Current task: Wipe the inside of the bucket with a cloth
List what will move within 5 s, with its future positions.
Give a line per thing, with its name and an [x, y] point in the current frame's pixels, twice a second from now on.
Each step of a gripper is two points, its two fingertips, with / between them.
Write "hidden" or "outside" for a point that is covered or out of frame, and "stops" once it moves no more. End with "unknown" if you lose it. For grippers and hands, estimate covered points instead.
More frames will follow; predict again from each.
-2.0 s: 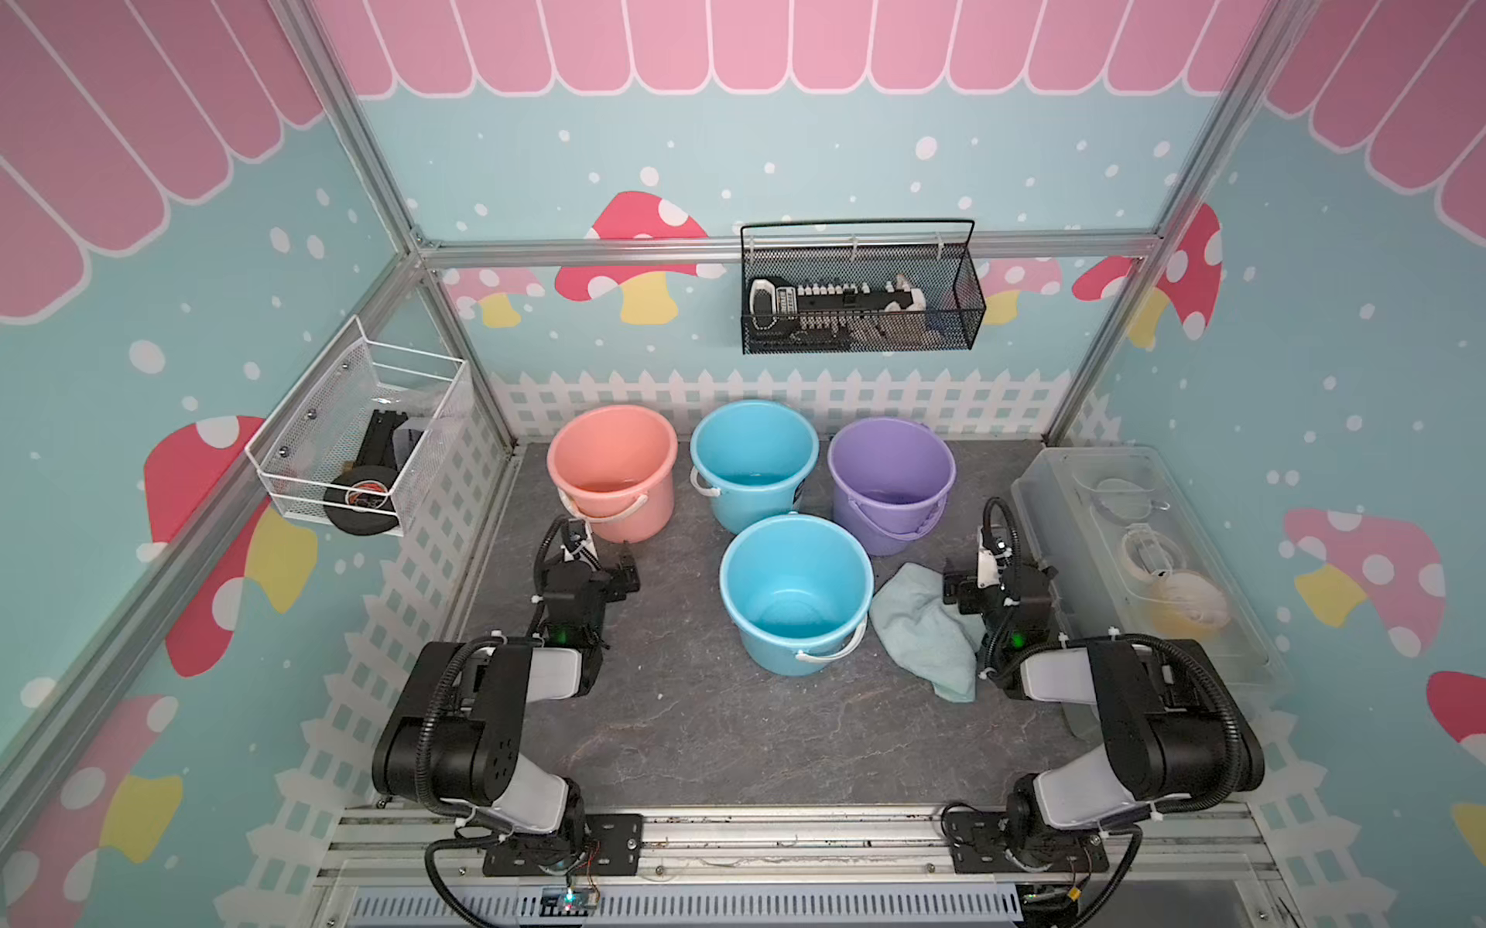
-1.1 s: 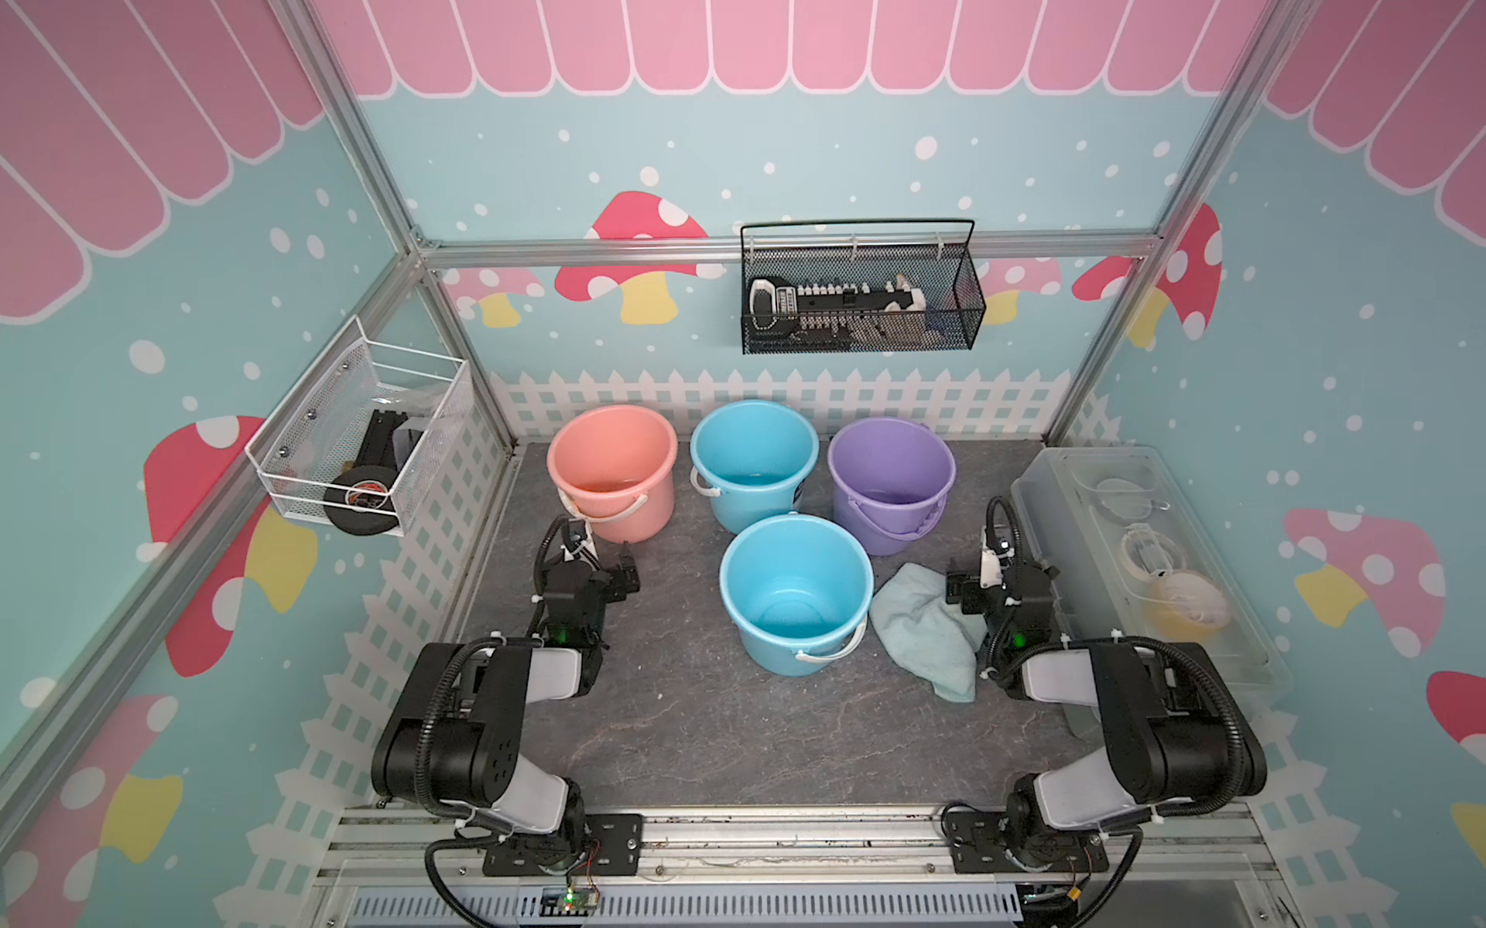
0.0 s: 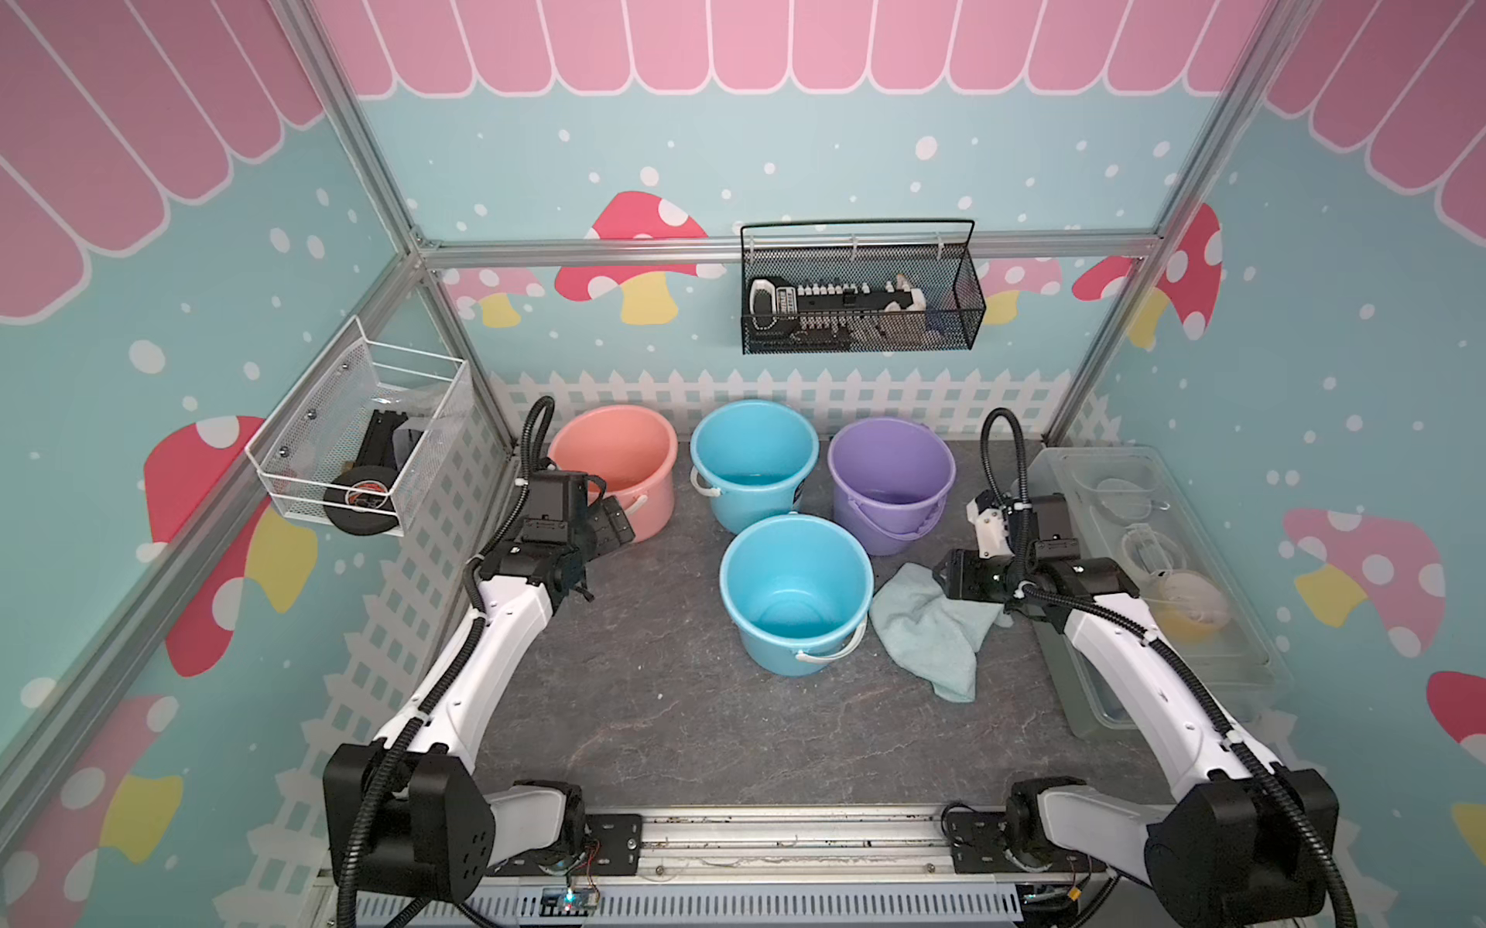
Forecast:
pale green cloth: [933, 629] [933, 629] [933, 629] [934, 623] [923, 582] [908, 498] [835, 489] [817, 557] [807, 585] [804, 597] [796, 609]
robot's left gripper: [562, 539]/[616, 516] [570, 548]/[622, 521] [570, 542]/[620, 514] [580, 534]/[631, 509] [599, 531]/[648, 508] [636, 536]/[684, 519] [667, 545]/[706, 532] [720, 570]/[738, 565] [732, 579]/[737, 578] stops
robot's right gripper: [935, 573]/[966, 576] [889, 620]/[916, 620] [882, 639]/[910, 638] [903, 633]/[905, 633] [931, 539]/[932, 539] [924, 439]/[925, 439] [846, 426]/[847, 426] [816, 514]/[817, 513] [817, 556]/[818, 555] [805, 574]/[806, 573] [789, 600]/[797, 597]

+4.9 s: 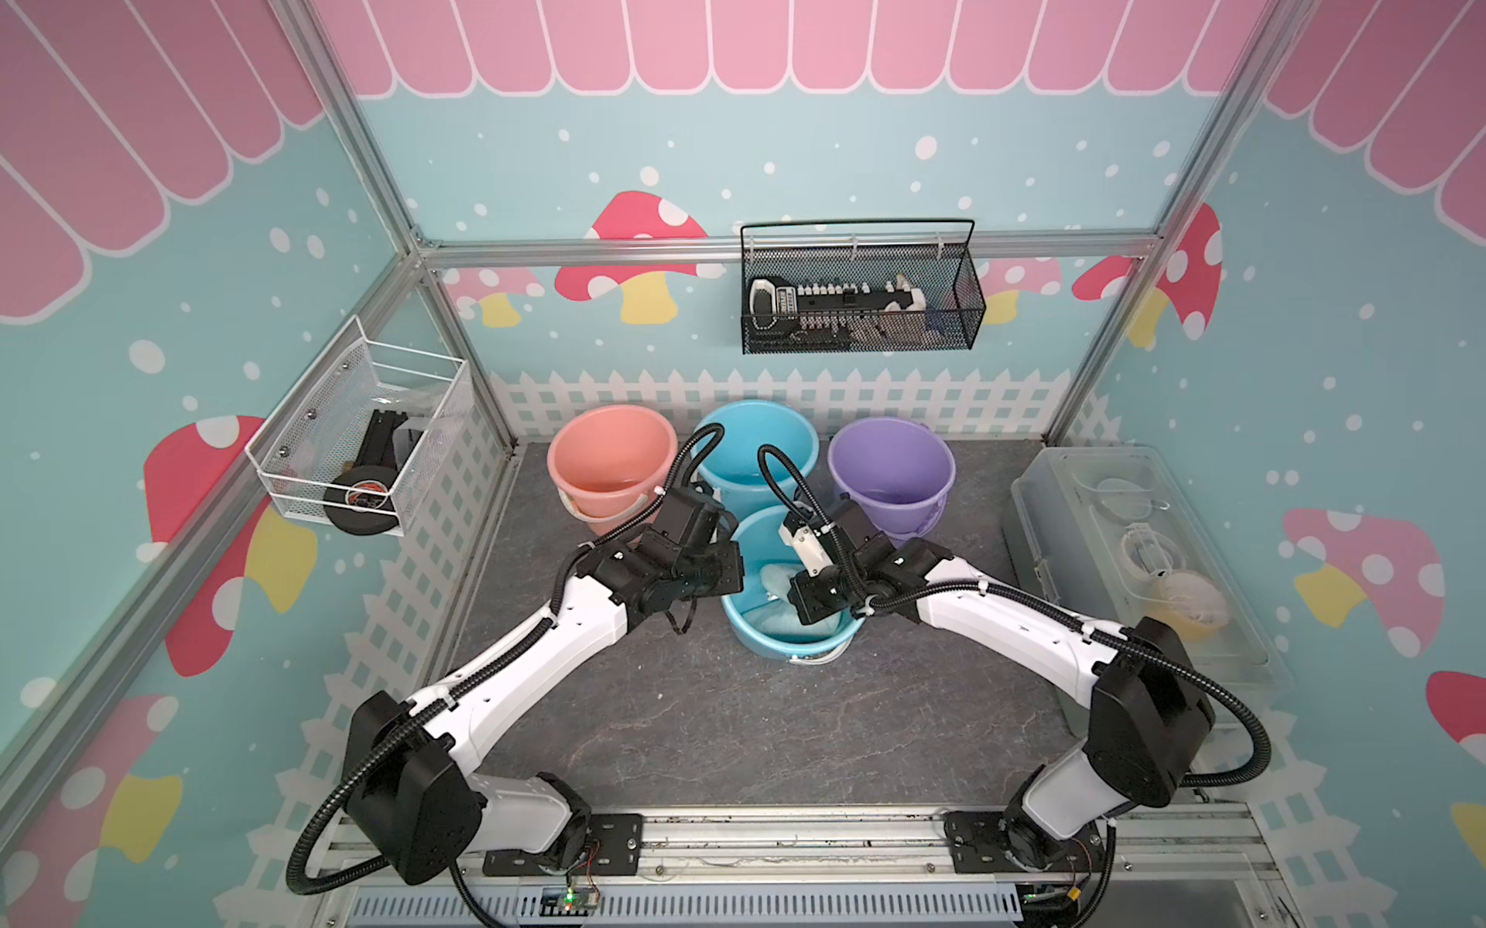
pale green cloth: [796, 608] [796, 612] [795, 622] [801, 624] [803, 628] [797, 614] [799, 621] [802, 630] [808, 622] [803, 580] [805, 577]
blue bucket: [794, 587] [799, 596] [799, 599] [803, 611] [806, 616] [806, 603] [807, 602] [809, 603] [815, 608] [818, 596] [820, 595]
robot's left gripper: [735, 568]/[738, 567] [737, 578]/[740, 578] [742, 575]/[745, 575] [747, 583]/[750, 584] [750, 588]/[753, 589] [749, 582]/[752, 583] [751, 577]/[755, 577] [747, 577]/[751, 578] [757, 588]/[760, 589] stops
robot's right gripper: [791, 596]/[792, 596] [777, 602]/[810, 584] [809, 638]/[817, 592] [821, 642]/[807, 594] [815, 643]/[800, 607] [801, 598]/[801, 597] [789, 585]/[789, 584] [784, 629]/[784, 628] [826, 619]/[826, 618] [827, 564]/[827, 563] [802, 572]/[802, 572]

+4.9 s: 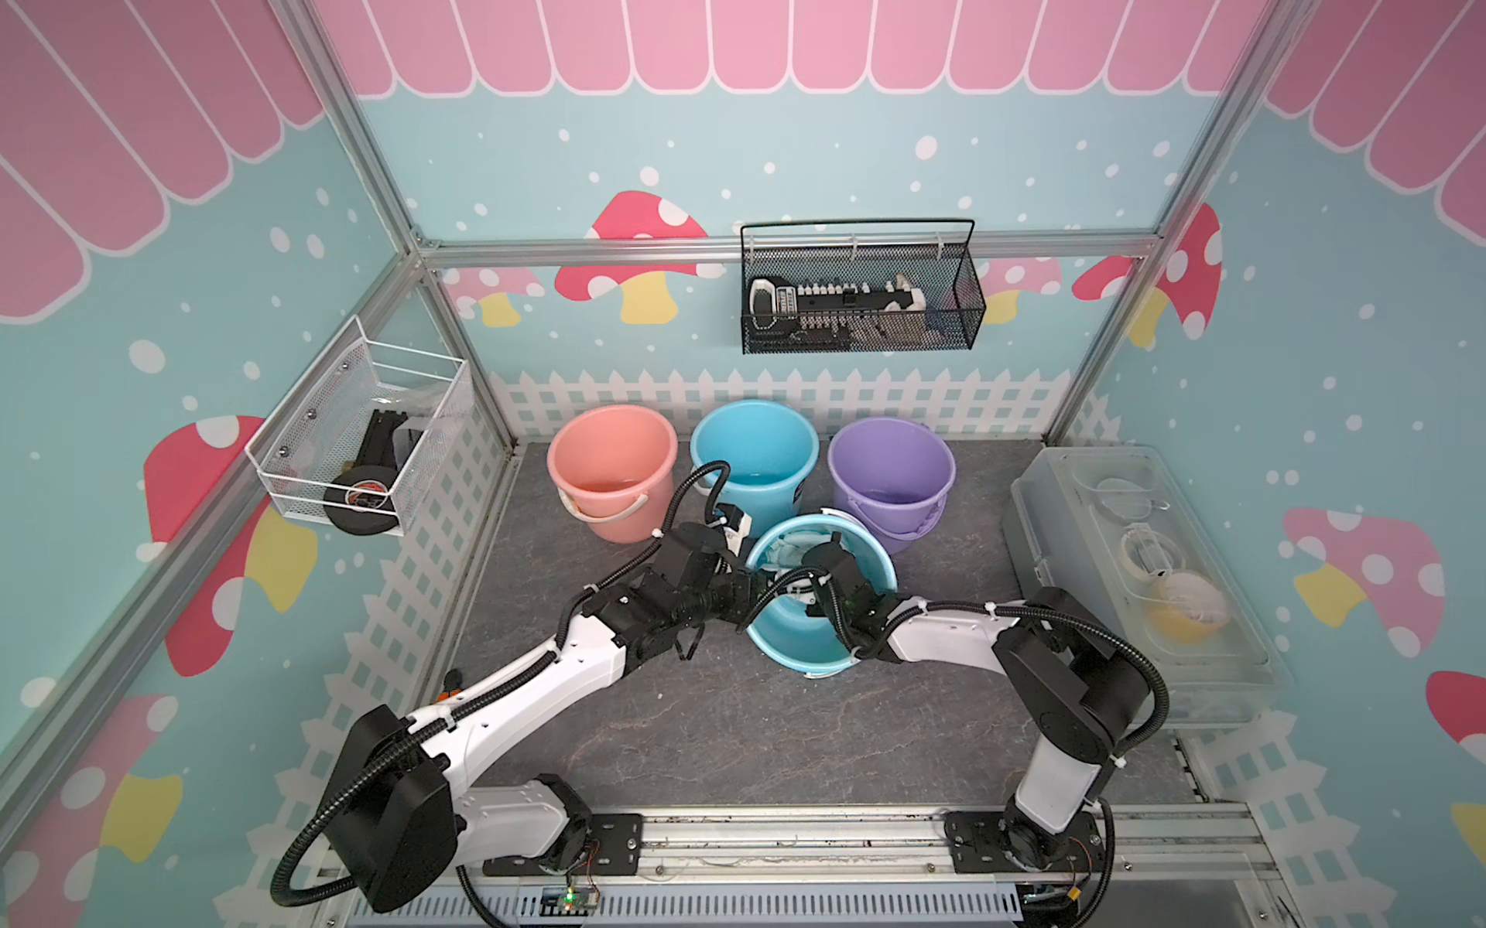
pale green cloth: [803, 566] [809, 608] [814, 626] [815, 595] [816, 594] [829, 620] [838, 608] [832, 594] [827, 599] [833, 615] [836, 622]
blue bucket: [820, 594] [820, 599] [822, 603] [827, 602] [827, 606] [827, 615] [826, 625] [821, 632] stops
robot's left gripper: [761, 583]/[765, 584] [762, 587]/[765, 588] [766, 596]/[769, 596] [766, 589]/[770, 590] [768, 590]/[771, 591] [767, 597]/[770, 598] [768, 604]/[771, 604] stops
robot's right gripper: [811, 561]/[811, 560] [793, 625]/[793, 624] [830, 638]/[830, 637] [830, 580]/[830, 579] [803, 585]/[803, 584] [814, 612]/[814, 611] [832, 566]/[832, 565] [806, 549]/[806, 548] [795, 554]/[795, 553] [802, 590]/[802, 589] [790, 565]/[790, 564]

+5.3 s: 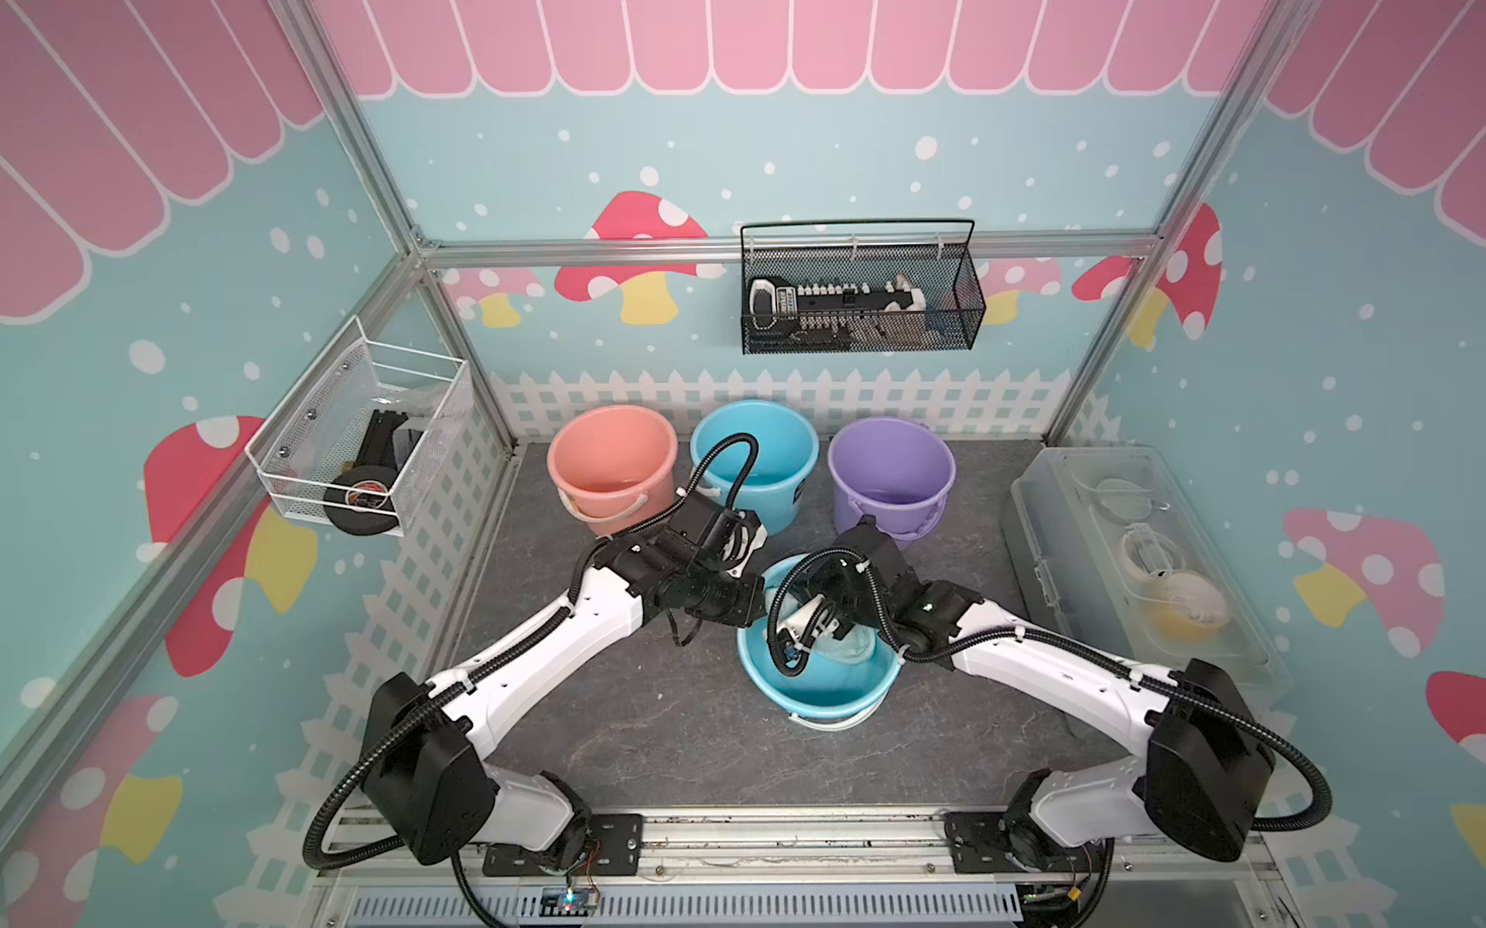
pale green cloth: [838, 626] [830, 652] [834, 645] [843, 624] [840, 639] [829, 666] [829, 662] [833, 648] [823, 659] [814, 674] [809, 674]
robot's right gripper: [791, 585]/[791, 584] [787, 621]/[786, 621] [798, 609]/[798, 608] [827, 570]/[826, 569] [829, 602]/[828, 601] [813, 639]/[812, 638] [815, 631]/[814, 630] [831, 619]/[830, 618] [816, 659]/[815, 658] [804, 684]/[803, 683] [793, 678]/[792, 677]

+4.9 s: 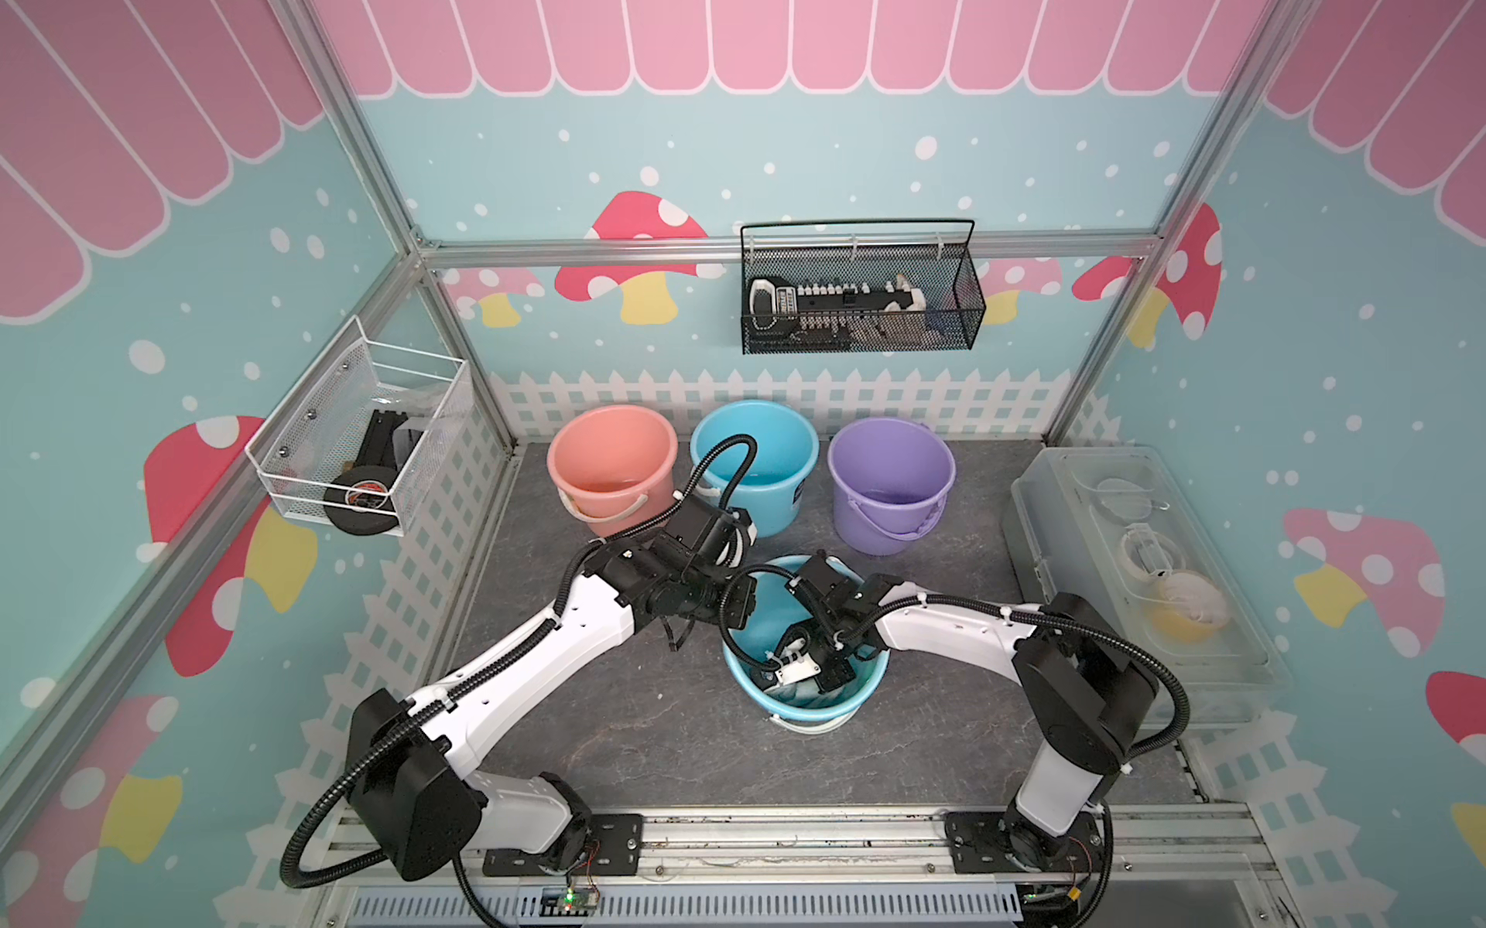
pale green cloth: [810, 675] [803, 670] [789, 657] [795, 664] [798, 667] [791, 659] [785, 629] [790, 622] [790, 636] [796, 633] [794, 610]
blue bucket: [806, 640] [810, 633] [810, 624] [806, 626] [804, 628] [807, 624] [807, 612] [809, 608] [808, 607] [803, 594] [813, 603]
robot's right gripper: [793, 678]/[792, 677] [790, 672]/[790, 671] [778, 652]/[778, 650] [776, 661]/[776, 660] [775, 658]/[775, 657] [776, 662]/[776, 661] [777, 632]/[778, 631] [772, 602]/[773, 601] [752, 637]/[753, 637] [758, 620]/[759, 620] [767, 593]/[768, 592]

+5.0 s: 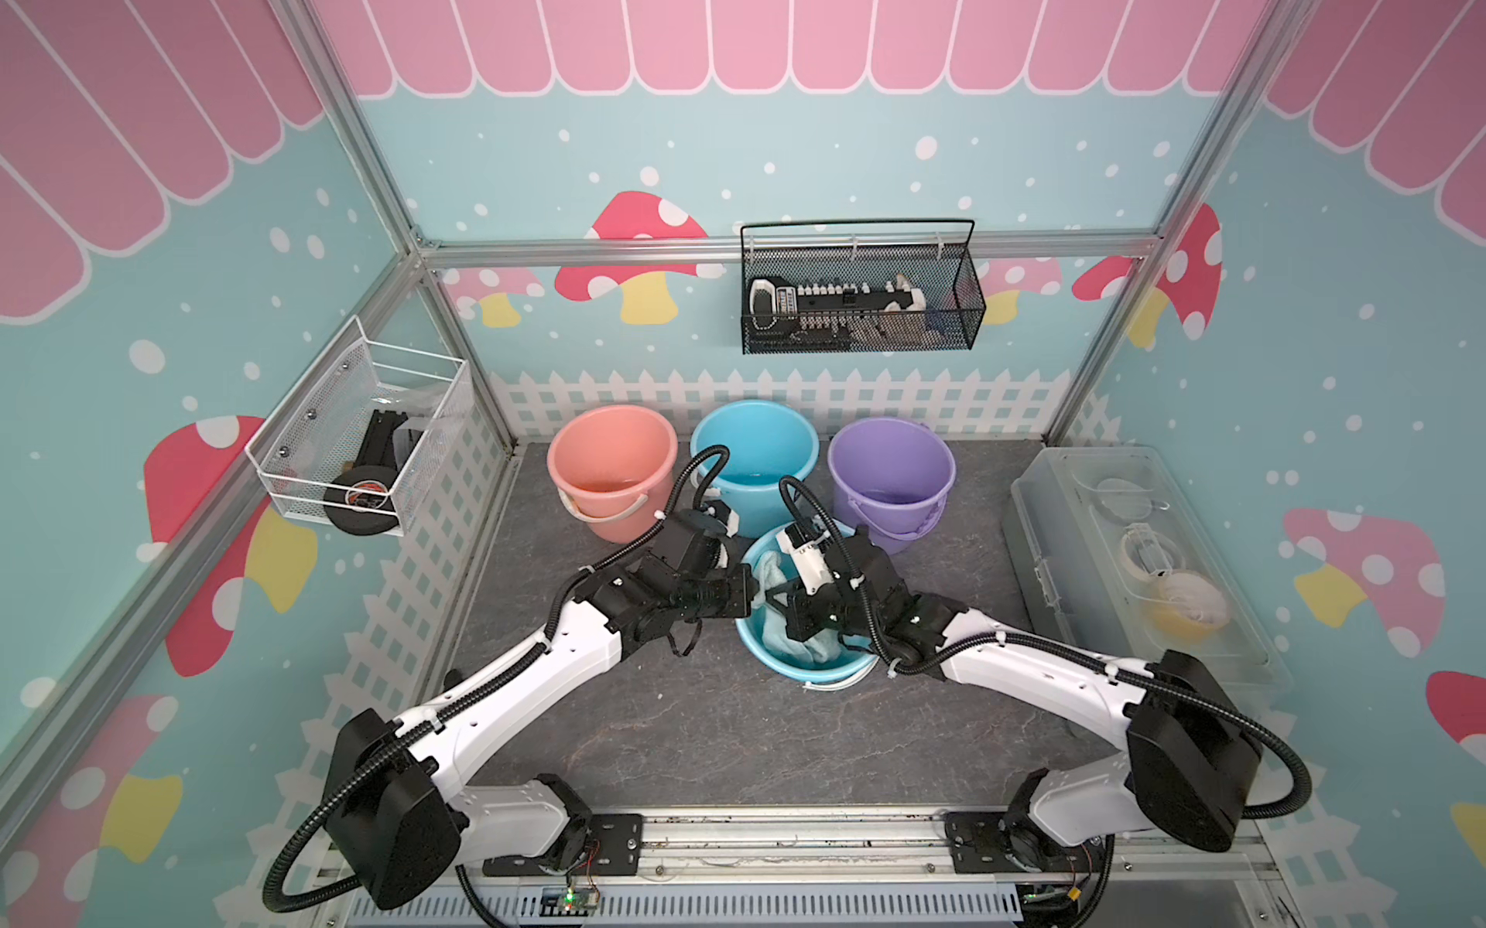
pale green cloth: [794, 610] [806, 617] [808, 607] [810, 598] [828, 617] [841, 648] [786, 651] [813, 630] [839, 615] [843, 654] [808, 664]
robot's right gripper: [767, 593]/[768, 592] [790, 578]/[790, 577] [816, 566]/[816, 565] [790, 563]/[789, 562] [821, 557]/[820, 556] [844, 640]/[843, 639] [757, 644]/[756, 643] [769, 598]/[769, 597] [824, 575]/[823, 574] [839, 648]/[839, 647] [780, 651]/[779, 650]

